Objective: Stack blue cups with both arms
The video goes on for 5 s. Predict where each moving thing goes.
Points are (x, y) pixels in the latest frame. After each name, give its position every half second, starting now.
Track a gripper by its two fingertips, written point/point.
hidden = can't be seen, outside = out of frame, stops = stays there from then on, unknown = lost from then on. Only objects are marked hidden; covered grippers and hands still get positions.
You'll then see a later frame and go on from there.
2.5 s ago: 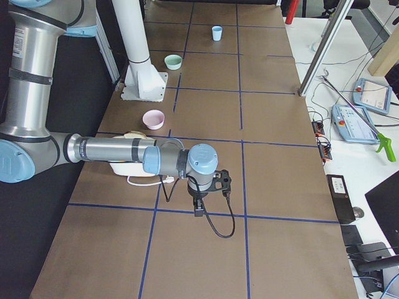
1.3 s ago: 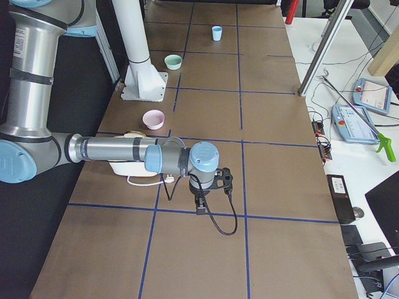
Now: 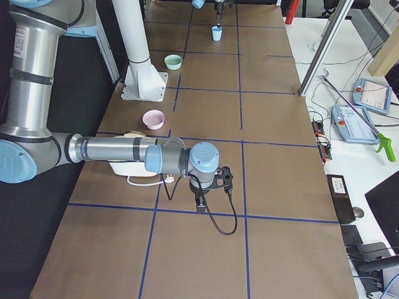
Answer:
light blue cup: (217, 33) (217, 33) (217, 33) (221, 39) (226, 49) (223, 74) (221, 82) (220, 83) stops
robot's left gripper: (219, 25)/(218, 30) (217, 29)/(216, 34) (217, 33)/(217, 34) (219, 33)/(219, 33) (226, 50)/(226, 50) (224, 76)/(224, 76) (218, 82)/(218, 82) (217, 80)/(218, 84) (216, 70)/(217, 77) (225, 40)/(222, 47) (235, 7)/(231, 12)
robot's right gripper: (198, 186)/(199, 208) (198, 186)/(199, 208) (198, 186)/(199, 208) (198, 186)/(199, 208) (198, 186)/(199, 208) (198, 186)/(199, 208) (198, 186)/(199, 208) (198, 186)/(199, 208) (198, 186)/(199, 208) (198, 185)/(200, 207) (206, 175)/(210, 196)

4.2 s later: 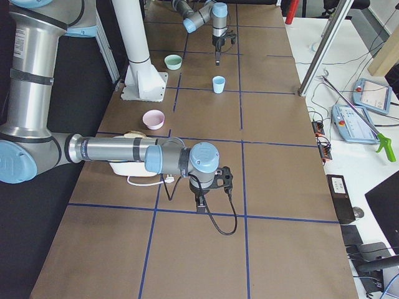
light blue cup: hidden hidden hidden hidden hidden (210, 166) (210, 166) (211, 156) (215, 126) (218, 95) (220, 72)
robot's left gripper: (218, 60)/(217, 67) (230, 28)/(227, 34) outside/(230, 3) outside stops
robot's right gripper: (198, 186)/(199, 208) (200, 182)/(203, 204) (211, 168)/(215, 188) (216, 155)/(219, 173) (212, 154)/(214, 171) (208, 161)/(210, 177) (208, 166)/(210, 180) (209, 172)/(210, 174) (218, 154)/(218, 154) (223, 102)/(223, 102) (217, 74)/(217, 75)

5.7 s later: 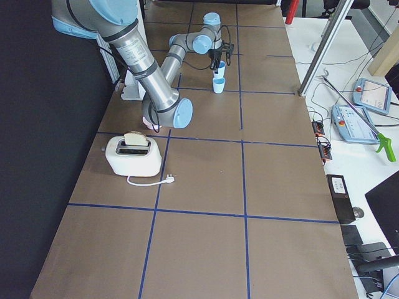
light blue cup: (219, 70) (219, 75) (219, 80) stops
robot's right gripper: (217, 73)/(217, 74) (217, 75)/(217, 75) (219, 71)/(216, 79) (227, 80)/(225, 91) (236, 121)/(241, 136) (215, 167)/(221, 186) (198, 185)/(202, 206) stops

